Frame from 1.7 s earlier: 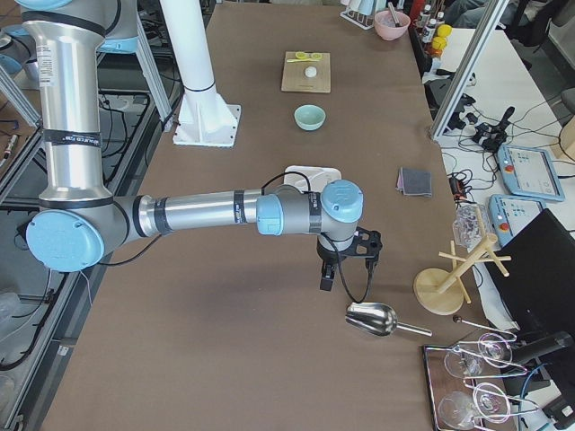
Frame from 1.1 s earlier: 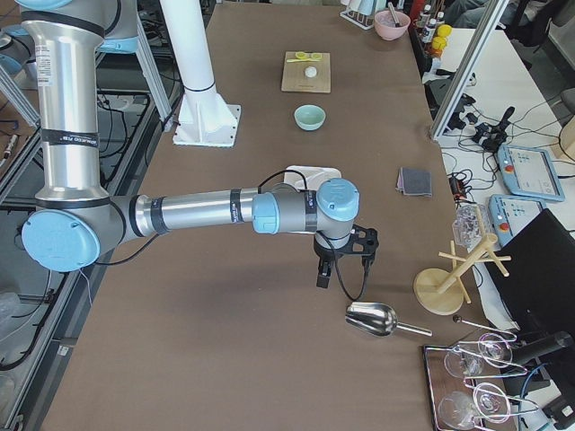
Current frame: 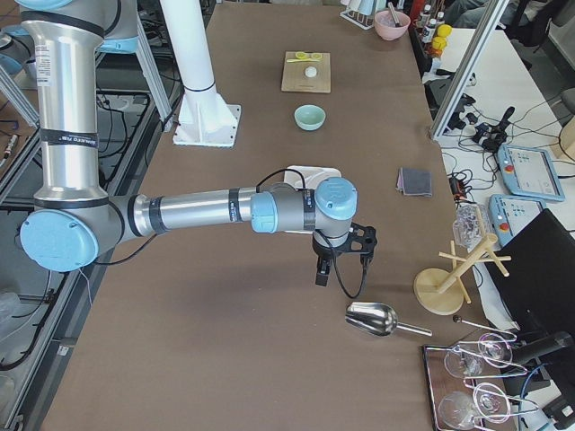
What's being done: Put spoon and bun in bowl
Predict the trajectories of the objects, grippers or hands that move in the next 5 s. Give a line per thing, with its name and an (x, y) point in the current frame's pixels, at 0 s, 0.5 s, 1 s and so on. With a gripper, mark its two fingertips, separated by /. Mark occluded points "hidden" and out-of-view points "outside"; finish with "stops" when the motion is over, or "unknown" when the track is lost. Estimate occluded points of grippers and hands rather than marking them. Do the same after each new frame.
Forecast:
robot's left gripper: outside outside outside outside (343, 1)/(337, 8) (341, 17)/(334, 23) stops
robot's right gripper: (327, 250)/(322, 280) (328, 247)/(322, 277) (327, 242)/(322, 271) (340, 212)/(343, 238) (338, 178)/(345, 201) (328, 162)/(338, 181) (322, 164)/(333, 179) (314, 165)/(325, 179) (313, 171)/(320, 180) (312, 170)/(318, 179) (316, 173)/(318, 176)

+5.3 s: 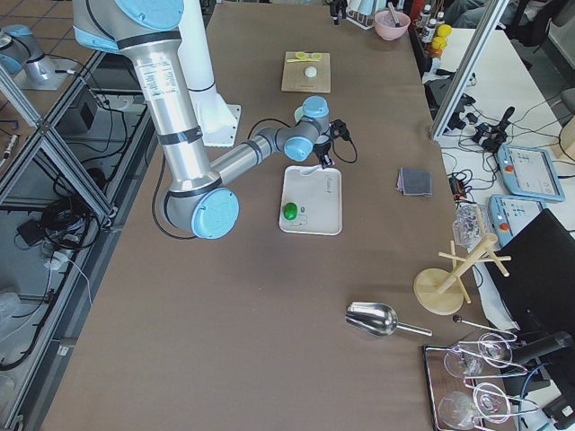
white spoon: (313, 170) (315, 151) (317, 133) (319, 116) (316, 112) (313, 109) (312, 106) (316, 105) (320, 105) (317, 112) (314, 119)
robot's left gripper: (341, 21)/(334, 26) (333, 43)/(326, 48) (323, 60)/(315, 65) (315, 67)/(307, 72) (312, 70)/(305, 75) (311, 69)/(308, 70) (316, 65)/(314, 66) (320, 68)/(319, 68) stops
robot's right gripper: (321, 166)/(323, 168) (332, 140)/(332, 143) (333, 125)/(333, 128) (332, 116)/(332, 119) (330, 112)/(329, 115) (328, 110)/(327, 113) (325, 107)/(324, 110) (330, 103)/(329, 106) (334, 105)/(334, 109) (329, 108)/(329, 112) (330, 100)/(328, 114)

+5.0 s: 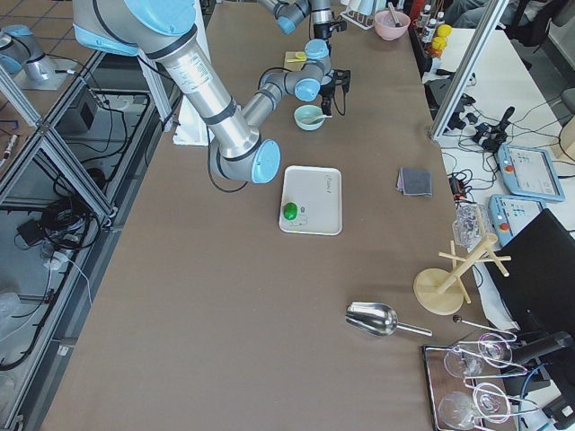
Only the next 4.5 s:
robot's left gripper: (323, 71)/(323, 71) (315, 92)/(315, 92) (313, 106)/(312, 107) (315, 103)/(309, 107) (314, 96)/(309, 102) (329, 62)/(325, 70) (351, 11)/(346, 20) outside outside outside
robot's right gripper: (330, 100)/(328, 114) (339, 112)/(339, 130) (341, 139)/(345, 157) (344, 145)/(348, 164) (354, 162)/(359, 181) (352, 197)/(359, 219) (342, 218)/(347, 243) (332, 244)/(335, 272) (325, 262)/(326, 291) (325, 266)/(324, 297)

